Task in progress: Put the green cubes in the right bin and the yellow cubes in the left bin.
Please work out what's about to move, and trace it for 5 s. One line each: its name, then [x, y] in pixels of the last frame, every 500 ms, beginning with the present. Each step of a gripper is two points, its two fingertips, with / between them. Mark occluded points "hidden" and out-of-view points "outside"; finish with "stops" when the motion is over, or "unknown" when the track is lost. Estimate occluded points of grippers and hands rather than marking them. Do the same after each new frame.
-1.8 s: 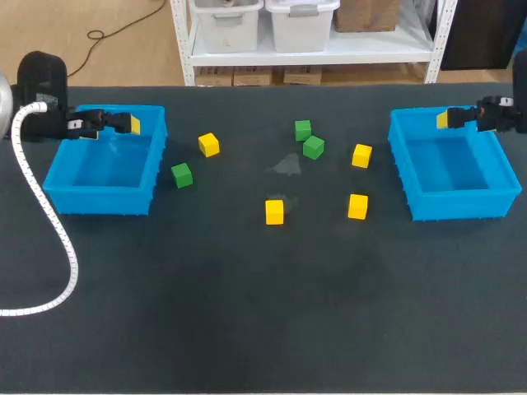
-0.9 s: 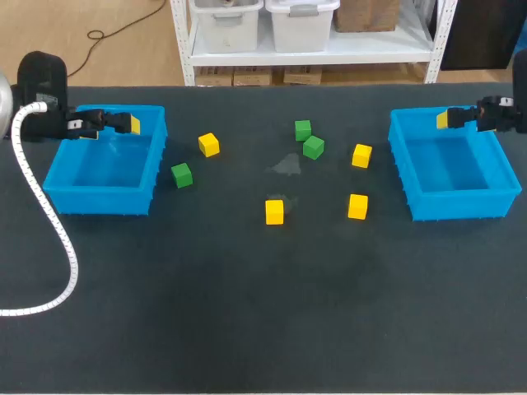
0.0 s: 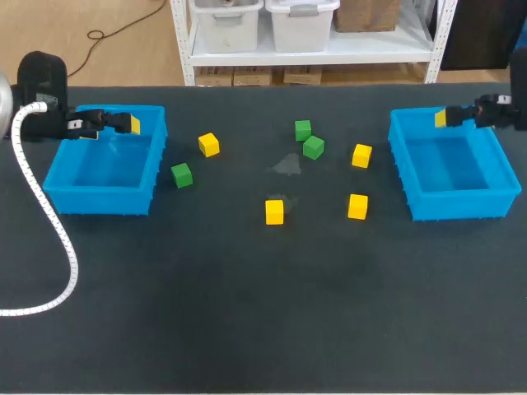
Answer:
green cube: [314, 147] [314, 147] [314, 147] [314, 147] [314, 147] [314, 147] [314, 147] [314, 147] [313, 148] [333, 114] [377, 82]
robot's right gripper: [440, 123]/[477, 124] [401, 91]/[438, 82] [343, 90]/[372, 73] [300, 118]/[325, 105] [295, 128]/[319, 115] [297, 142]/[320, 124] [303, 149]/[326, 129] [303, 159]/[326, 139] [306, 156]/[315, 147] [314, 127]/[323, 118] [389, 43]/[403, 37]

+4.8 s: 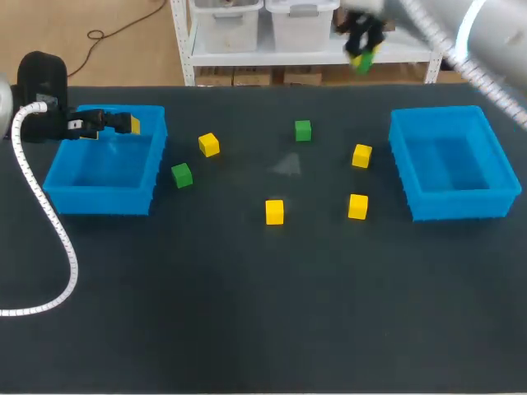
green cube: [364, 62] [395, 112] [427, 162] [428, 174] [423, 177] [419, 179] [419, 179] [419, 179] hidden hidden [419, 179]
green cube: [303, 131] [303, 131] [303, 131] [303, 131] [303, 131] [303, 131] [303, 131] [303, 131] [303, 129] [308, 118] [335, 77]
robot's right gripper: [354, 66]/[366, 58] [420, 70]/[435, 65] [448, 128]/[466, 124] [375, 82]/[414, 65] [316, 111]/[352, 95] [291, 127]/[325, 111] [286, 133]/[319, 118] [285, 137]/[318, 121] [291, 137]/[308, 128] [295, 119]/[307, 112] [324, 78]/[338, 72]

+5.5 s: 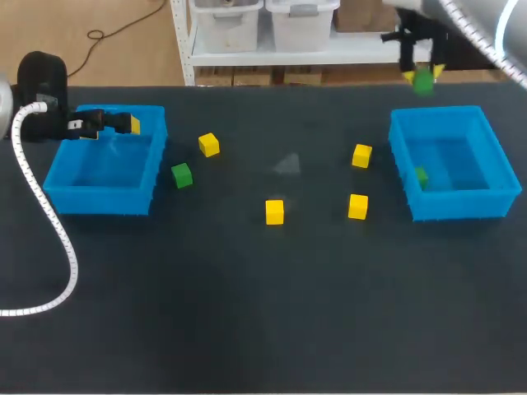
green cube: [423, 82] [444, 114] [447, 136] [437, 167] [435, 174] stops
robot's right gripper: [413, 82]/[431, 78] [434, 115]/[452, 112] [443, 134]/[462, 132] [410, 111]/[457, 103] [291, 100]/[329, 81] [225, 113]/[261, 93] [201, 126]/[238, 106] [191, 136]/[227, 113] [197, 124]/[232, 103] [203, 128]/[241, 107] [181, 157]/[218, 139]

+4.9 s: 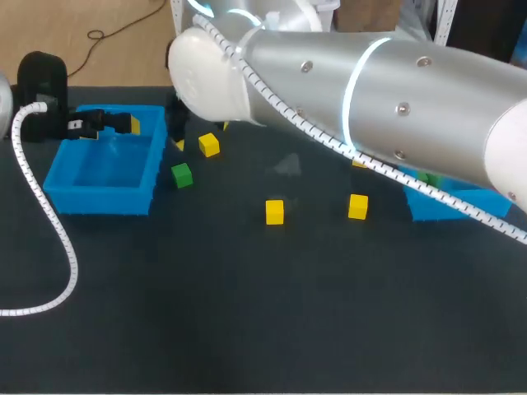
green cube: [182, 175] [182, 175] [182, 175] [182, 175] [182, 175] [183, 177] [191, 148] [243, 102] [321, 116] [396, 156] [442, 153]
robot's right gripper: [182, 147]/[220, 128] [175, 164]/[211, 146] [169, 173]/[205, 155] [164, 182]/[200, 163] [163, 183]/[199, 164] [171, 180]/[191, 170] [179, 158]/[192, 151] [226, 98]/[242, 92] [308, 98]/[325, 96] [385, 149]/[404, 150] [440, 158]/[460, 161]

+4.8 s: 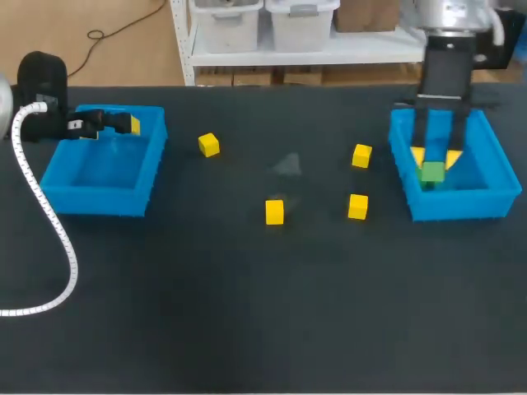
green cube: [433, 172] [455, 123] [452, 120] [422, 156] stops
robot's left gripper: [96, 134]/[135, 130] [96, 134]/[135, 130] [96, 134]/[135, 130] [96, 134]/[135, 130] [96, 134]/[135, 130] [96, 134]/[135, 130] [117, 130]/[156, 134] [190, 137]/[220, 157] [232, 160]/[256, 185] [258, 191]/[276, 221] [261, 199]/[275, 228]
robot's right gripper: [422, 168]/[442, 170] [447, 122]/[465, 125] [445, 117]/[462, 121] [417, 109]/[463, 118] stops

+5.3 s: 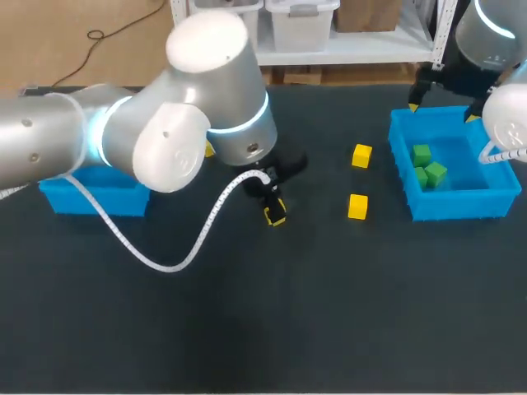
yellow cube: [275, 211] [252, 155] [158, 116] [139, 143] [120, 171] [116, 176] stops
yellow cube: [209, 145] [209, 145] [209, 145] [209, 145] [209, 145] [209, 145] [209, 145] [209, 145] [209, 145] [209, 139] [210, 112]
robot's left gripper: [269, 208]/[278, 222] [248, 159]/[259, 169] [150, 116]/[166, 123] [92, 134]/[117, 140] [141, 119]/[188, 137] [181, 98]/[216, 125] [189, 92]/[223, 116] [187, 102]/[221, 127] [194, 126]/[224, 149] [199, 140]/[221, 159] [210, 123]/[220, 132]

